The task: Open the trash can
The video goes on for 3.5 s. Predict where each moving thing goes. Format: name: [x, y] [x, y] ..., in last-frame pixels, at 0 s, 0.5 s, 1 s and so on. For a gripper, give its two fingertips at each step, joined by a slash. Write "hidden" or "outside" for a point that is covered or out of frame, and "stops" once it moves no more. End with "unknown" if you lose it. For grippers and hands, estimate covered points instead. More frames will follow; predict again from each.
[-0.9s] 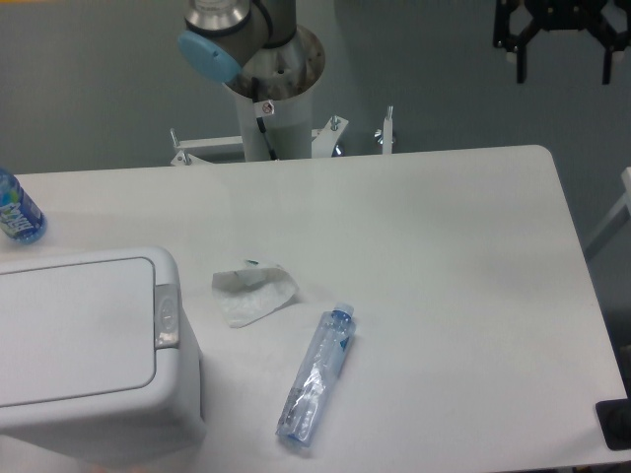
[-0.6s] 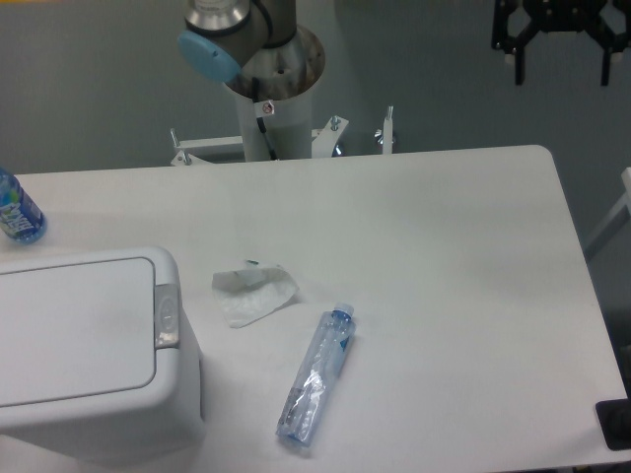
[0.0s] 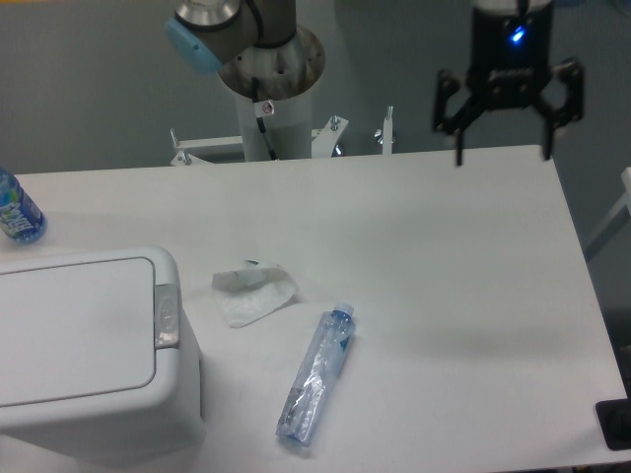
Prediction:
white trash can lid: [75, 331] [75, 331] [75, 331] [75, 331] [75, 331] [75, 331] [47, 331] [11, 330]
gripper: [550, 157]/[468, 164] [419, 233]/[343, 238] [314, 301]/[234, 301] [268, 324]/[187, 325] [257, 329]/[177, 328] [248, 334]/[169, 332] [251, 334]/[172, 332] [254, 335]/[175, 334]

